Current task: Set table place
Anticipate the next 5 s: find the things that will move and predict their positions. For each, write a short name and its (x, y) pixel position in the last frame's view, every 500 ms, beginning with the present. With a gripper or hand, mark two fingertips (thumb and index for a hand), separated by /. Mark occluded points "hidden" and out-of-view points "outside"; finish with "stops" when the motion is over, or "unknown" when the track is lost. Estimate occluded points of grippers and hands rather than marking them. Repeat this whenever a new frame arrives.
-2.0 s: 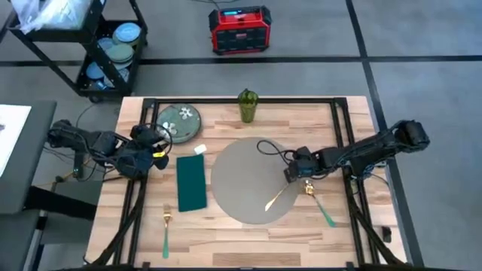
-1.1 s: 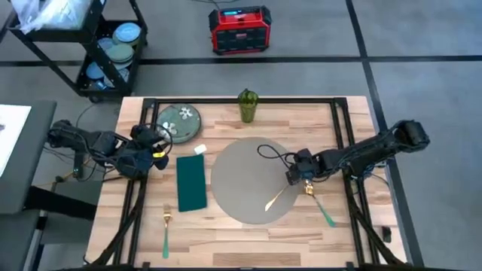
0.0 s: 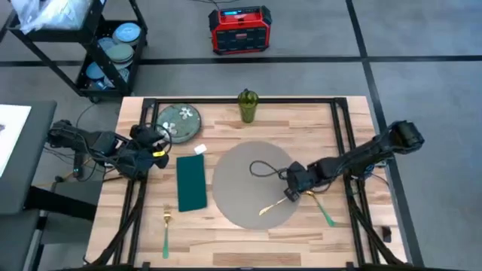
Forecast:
left gripper: (160, 166)/(163, 164) (165, 164)/(168, 162) (204, 194)/(208, 193) (222, 197)/(226, 196) (224, 197)/(227, 196) stops
right gripper: (289, 196)/(294, 199) (294, 200)/(299, 205) (294, 199)/(299, 204) (294, 201)/(300, 206) (297, 196)/(305, 210) (300, 191)/(307, 211) (307, 185)/(310, 204) (306, 185)/(308, 200) (308, 185)/(310, 199) (298, 180)/(307, 197) (294, 184)/(307, 200)

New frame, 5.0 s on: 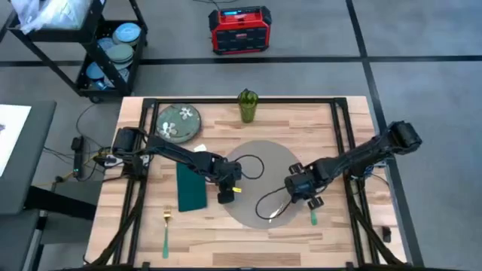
gold knife: (285, 202) (285, 201) (285, 201) (280, 190) (274, 182) (278, 184) (280, 184) (282, 183) (283, 183) (284, 182) (286, 180)
right gripper: (294, 184)/(307, 200) (294, 184)/(305, 197) (294, 182)/(303, 194) (296, 183)/(301, 194) (292, 184)/(294, 192) (289, 188)/(288, 194) stops

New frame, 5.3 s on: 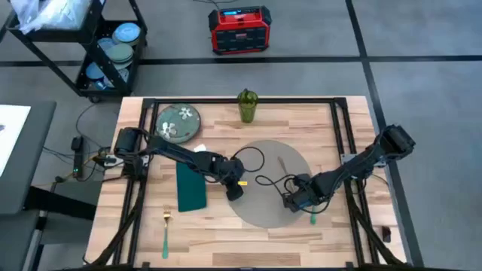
gold spoon with green handle: (315, 200) (315, 200) (315, 200) (315, 200) (314, 199) (313, 198) (314, 199) (309, 187) (304, 173) stops
right gripper: (294, 190)/(290, 193) (294, 190)/(290, 193) (294, 190)/(290, 193) (304, 192)/(295, 195) (308, 191)/(299, 195) (312, 190)/(301, 193) (313, 189)/(305, 193) (308, 179)/(302, 182) (303, 166)/(298, 169) stops

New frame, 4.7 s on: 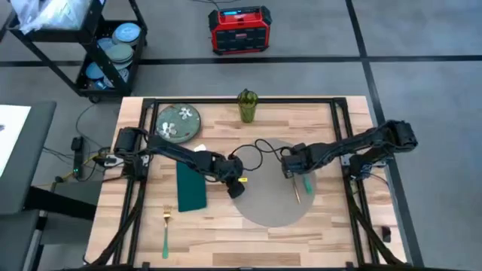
round grey placemat: (273, 182) (273, 182) (273, 182) (265, 181) (251, 184) (246, 184) stops
gold knife: (293, 179) (293, 179) (293, 179) (285, 179) (271, 179) (266, 180) stops
gold spoon with green handle: (302, 171) (302, 171) (300, 173) (293, 174) (278, 174) (275, 175) stops
left gripper: (235, 192)/(239, 190) (235, 192)/(239, 190) (235, 192)/(239, 190) (229, 190)/(233, 189) (216, 196)/(220, 195) (209, 188)/(213, 186) (198, 159)/(202, 156) (186, 125)/(189, 121) (180, 111)/(186, 105) stops
right gripper: (302, 164)/(297, 166) (302, 164)/(297, 166) (302, 164)/(294, 168) (299, 162)/(292, 166) (299, 162)/(293, 167) (296, 162)/(290, 167) (293, 154)/(290, 159) (291, 143)/(290, 149) (290, 141)/(291, 147) (289, 143)/(291, 150) (289, 146)/(291, 152)

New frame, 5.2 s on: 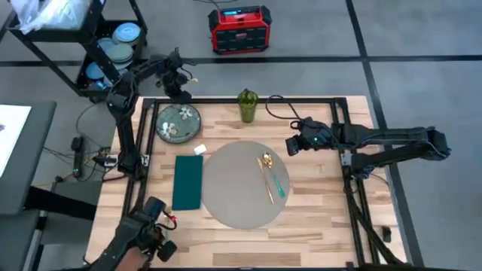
green plate with white flowers: (178, 123) (178, 123) (188, 130) (194, 130) (192, 130) (189, 130) (188, 131) (188, 131) (193, 131) (200, 131) (206, 132)
left gripper: (178, 108)/(188, 104) (182, 110)/(186, 107) (186, 119)/(189, 116) (188, 121)/(191, 118) (188, 120)/(191, 117) (188, 112)/(195, 109) (184, 106)/(195, 103) (176, 103)/(186, 100) (178, 107)/(187, 105) (184, 114)/(190, 111) (189, 120)/(193, 118)
human hand: (149, 257)/(142, 245) (151, 263)/(145, 251) (154, 268)/(148, 257) (156, 269)/(149, 258) (157, 269)/(150, 257) (162, 262)/(153, 251) (162, 257)/(152, 246) (152, 262)/(139, 247) outside outside outside

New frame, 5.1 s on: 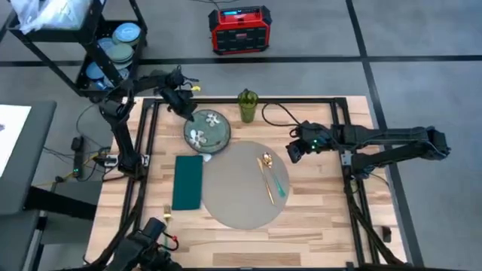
green plate with white flowers: (207, 132) (214, 143) (220, 154) (225, 164) (231, 173) (236, 183) stops
left gripper: (191, 121)/(194, 119) (195, 133)/(198, 131) (200, 145)/(203, 143) (205, 155)/(208, 152) (211, 164)/(214, 162) (216, 173)/(219, 171) (215, 173)/(218, 170) (214, 173)/(219, 169) (214, 170)/(221, 167) (211, 170)/(218, 167) (206, 172)/(211, 170)

